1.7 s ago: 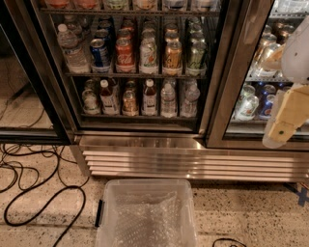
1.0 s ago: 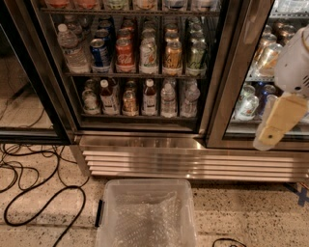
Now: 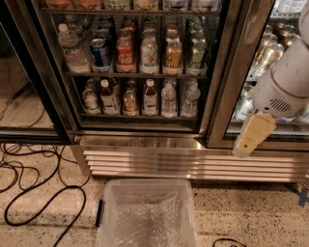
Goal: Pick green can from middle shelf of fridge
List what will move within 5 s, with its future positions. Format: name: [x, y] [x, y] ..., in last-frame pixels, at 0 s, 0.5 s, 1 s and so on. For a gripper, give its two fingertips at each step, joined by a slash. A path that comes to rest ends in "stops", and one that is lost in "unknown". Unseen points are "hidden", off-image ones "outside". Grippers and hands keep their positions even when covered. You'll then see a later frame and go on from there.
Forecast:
robot gripper: [239, 153]/[251, 115] [224, 147]/[239, 112] [210, 140]/[227, 110] [195, 131]/[214, 107] [185, 134]/[204, 111] [182, 131]/[201, 109] [176, 123]/[196, 104] [171, 117]/[193, 98] [169, 114]/[192, 97] [173, 96]/[198, 84] [173, 89]/[200, 79]

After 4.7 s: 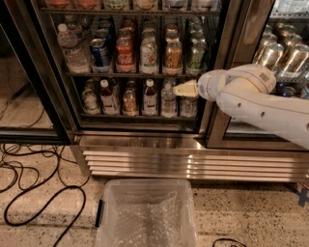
robot gripper: [174, 91]/[200, 80] [173, 88]/[200, 78] [172, 86]/[200, 76] [170, 84]/[198, 75] [165, 84]/[193, 75] [165, 78]/[194, 70] [171, 69]/[200, 63] [172, 69]/[200, 63] [172, 69]/[201, 63] [173, 68]/[201, 62] [175, 65]/[203, 60]

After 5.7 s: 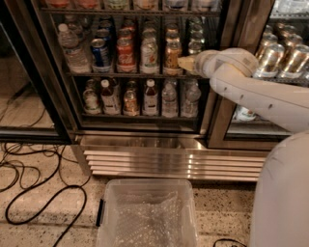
robot gripper: [178, 61]/[206, 58] [179, 61]/[206, 58] [180, 61]/[207, 58] [185, 61]/[204, 58] [187, 61]/[204, 58] [187, 61]/[204, 58] [187, 61]/[204, 58] [184, 62]/[204, 58] [176, 65]/[205, 59] [174, 65]/[205, 59] [186, 60]/[204, 58]

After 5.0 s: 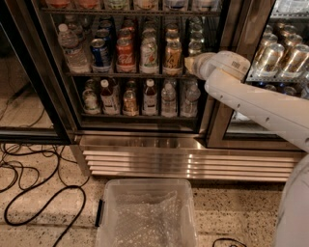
robot gripper: [186, 60]/[204, 58] [186, 60]/[203, 58] [186, 59]/[204, 57] [186, 59]/[204, 57] [186, 59]/[204, 57] [185, 59]/[203, 57] [185, 59]/[204, 57] [185, 59]/[203, 57] [185, 59]/[203, 57] [182, 60]/[204, 57] [179, 62]/[205, 58]

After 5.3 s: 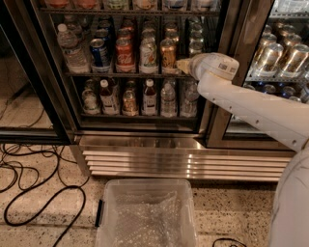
robot gripper: [177, 63]/[206, 58] [173, 64]/[206, 58] [168, 65]/[207, 58] [168, 65]/[207, 58] [168, 65]/[207, 58] [177, 61]/[207, 58] [179, 60]/[207, 57] [179, 60]/[206, 57] [180, 58]/[206, 56] stops

